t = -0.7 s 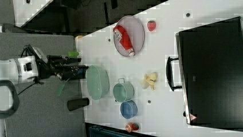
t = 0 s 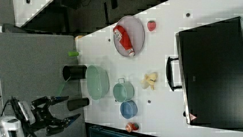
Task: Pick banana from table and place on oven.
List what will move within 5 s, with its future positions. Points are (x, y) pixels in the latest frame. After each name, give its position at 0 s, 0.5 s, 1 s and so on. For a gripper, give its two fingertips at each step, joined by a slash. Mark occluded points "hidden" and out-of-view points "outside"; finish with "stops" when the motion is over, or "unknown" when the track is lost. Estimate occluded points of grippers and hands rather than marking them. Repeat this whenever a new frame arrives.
plush peeled banana: (150, 80) (150, 80) (150, 80) (150, 80) (150, 79) (150, 78) (141, 76) (123, 75) (103, 75) (114, 76) (153, 80)
black robot gripper: (69, 98)/(80, 114) (93, 89)/(104, 104) (117, 80)/(127, 94) (135, 76)/(145, 87) (140, 77)/(147, 85) (146, 78)/(150, 84) (139, 77)/(142, 81) (120, 75)/(124, 80) (99, 75)/(104, 81) (109, 77)/(115, 84) (149, 82)/(155, 89)

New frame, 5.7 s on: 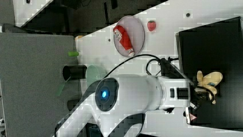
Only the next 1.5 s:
black robot gripper: (203, 89)/(210, 97) (185, 77)/(197, 88) (162, 67)/(180, 82) (104, 75)/(118, 92)

